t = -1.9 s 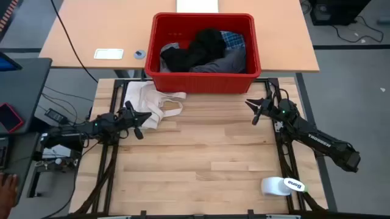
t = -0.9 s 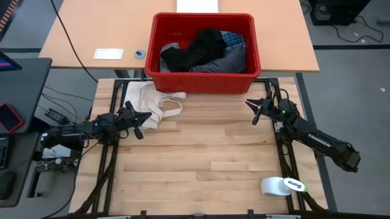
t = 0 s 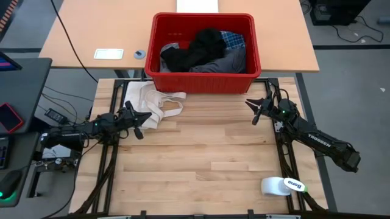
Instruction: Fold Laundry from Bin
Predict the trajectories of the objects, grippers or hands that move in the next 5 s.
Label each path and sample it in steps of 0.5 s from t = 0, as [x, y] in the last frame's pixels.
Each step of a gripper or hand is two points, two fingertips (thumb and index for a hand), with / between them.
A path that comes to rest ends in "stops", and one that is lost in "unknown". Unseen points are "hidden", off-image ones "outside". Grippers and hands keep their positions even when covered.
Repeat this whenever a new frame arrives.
robot's left gripper: [152, 114]/[153, 115] [151, 112]/[152, 113] [146, 105]/[146, 105] [138, 97]/[137, 97] [132, 91]/[131, 91] [134, 72]/[134, 72] [166, 52]/[166, 53] [179, 46]/[180, 47] [189, 39]/[190, 40] [192, 35]/[193, 35] [179, 38]/[185, 42]
robot's right gripper: [245, 102]/[247, 99] [245, 102]/[247, 99] [245, 102]/[247, 99] [245, 101]/[247, 98] [262, 82]/[262, 81] [263, 63]/[263, 64] [251, 34]/[251, 34] [230, 39]/[229, 39] [229, 32]/[230, 32] [225, 29]/[228, 28] [217, 37]/[222, 35]

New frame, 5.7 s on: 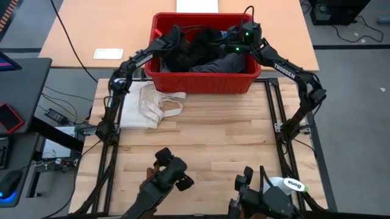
black t-shirt: [195, 52] [195, 52] [197, 50] [194, 49] [199, 39] [197, 37] [195, 35] [194, 35] [195, 35] [195, 35] [197, 39]
hand on the left: [166, 179]/[155, 167] [170, 184]/[157, 173] [170, 195]/[161, 183] [171, 207]/[165, 198] [184, 193]/[191, 167] [193, 199]/[194, 171] [201, 209]/[202, 185] [196, 215]/[210, 200] [193, 214]/[211, 205] [193, 213]/[209, 202] [190, 210]/[202, 197]
hand on the right: [242, 210]/[253, 197] [241, 214]/[252, 200] [250, 212]/[261, 197] [252, 212]/[264, 197] [256, 214]/[263, 195] [251, 217]/[257, 201] outside outside outside outside outside
robot's left gripper: [179, 48]/[183, 54] [177, 58]/[177, 59] [190, 46]/[190, 46] [197, 29]/[197, 29] outside outside outside outside outside outside outside
robot's right gripper: [208, 45]/[212, 42] [206, 48]/[210, 44] [213, 42]/[217, 38] [216, 49]/[222, 43] [215, 48]/[220, 40] [203, 53]/[211, 39] [198, 56]/[210, 42] [194, 66]/[205, 51] [191, 67]/[203, 53] [186, 61]/[200, 51] [205, 53]/[205, 53]

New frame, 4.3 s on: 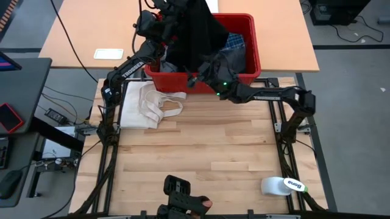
black t-shirt: [195, 35] [195, 35] [199, 45] [202, 51] [213, 61] [216, 64] stops
hand on the left: [193, 214]/[210, 203] [193, 212]/[209, 200] [186, 209]/[193, 192] [170, 210]/[176, 195] outside outside outside outside outside outside outside
robot's left gripper: outside outside outside [189, 23]/[190, 23] [189, 55]/[190, 66] [180, 80]/[181, 90] [183, 79]/[182, 88] [184, 69]/[184, 78] [182, 69]/[181, 77] [183, 73]/[183, 76] [188, 76]/[188, 82]
robot's right gripper: [185, 63]/[198, 52] [195, 57]/[200, 53] [225, 55]/[225, 55] [248, 42]/[248, 42] [256, 46]/[256, 46] [256, 45]/[257, 45] [254, 45]/[254, 45] [251, 42]/[251, 42] [249, 38]/[250, 38] stops

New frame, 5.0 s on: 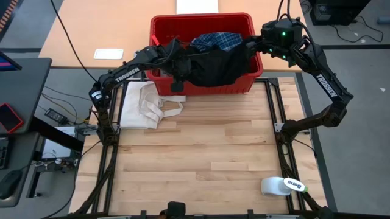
black t-shirt: [216, 66] [218, 66] [217, 64] [207, 55] [191, 43] [188, 42] [194, 50] [204, 74] [215, 101] [213, 114] [203, 117]
robot's left gripper: [188, 76]/[188, 82] [191, 78]/[191, 81] [194, 76]/[194, 76] [177, 39]/[177, 40] [147, 9]/[147, 10] [133, 5]/[133, 5] [123, 28]/[123, 28] [105, 60]/[104, 60] [154, 130]/[153, 131] [151, 177]/[151, 178] [144, 174]/[143, 175]
robot's right gripper: [249, 38]/[250, 38] [249, 38]/[249, 38] [249, 38]/[249, 38] [250, 36]/[250, 35] [262, 16]/[262, 15] [278, 17]/[279, 16] [292, 24]/[292, 24] [302, 76]/[301, 75] [307, 111]/[307, 111] [307, 125]/[307, 125] [270, 122]/[270, 122]

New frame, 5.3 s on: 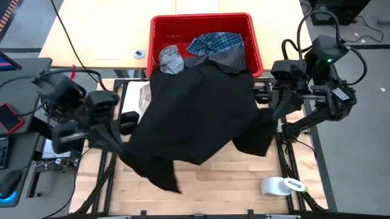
black t-shirt: [197, 119] [189, 123] [181, 128] [180, 135] [190, 146] [190, 156] [190, 158] [190, 155] stops
robot's left gripper: [122, 156]/[121, 156] [59, 134]/[58, 135] [65, 94]/[64, 95] [126, 68]/[126, 69] [152, 105]/[152, 105] [163, 122]/[163, 122] [172, 120]/[173, 123] [171, 116]/[176, 127] [152, 145]/[158, 152] [153, 148]/[162, 154] [155, 148]/[164, 152]
robot's right gripper: [275, 123]/[275, 123] [301, 95]/[300, 94] [284, 65]/[283, 64] [245, 69]/[246, 69] [232, 102]/[232, 102] [228, 120]/[228, 119] [230, 124]/[232, 119] [234, 122]/[240, 113] [233, 137]/[238, 129] [228, 142]/[232, 134] [228, 144]/[231, 136]

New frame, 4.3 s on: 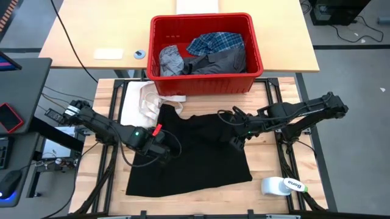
black t-shirt: [190, 155] [190, 155] [190, 155] [190, 155] [190, 155] [190, 155] [193, 164] [197, 172] [213, 158] [226, 134] [230, 134]
robot's left gripper: [153, 149]/[161, 155] [156, 149]/[165, 153] [160, 150]/[161, 151] [173, 157]/[174, 158] [174, 158]/[174, 158] [174, 157]/[174, 157] [183, 154]/[183, 154] [190, 135]/[190, 135] [221, 113]/[221, 113] [245, 97]/[245, 97] [242, 109]/[242, 110]
robot's right gripper: [229, 141]/[234, 134] [226, 142]/[230, 134] [227, 154]/[230, 146] [231, 153]/[233, 145] [228, 146]/[229, 138] [227, 140]/[228, 135] [231, 137]/[231, 137] [235, 123]/[235, 122] [248, 99]/[248, 98] [258, 91]/[258, 91] [243, 112]/[243, 111]

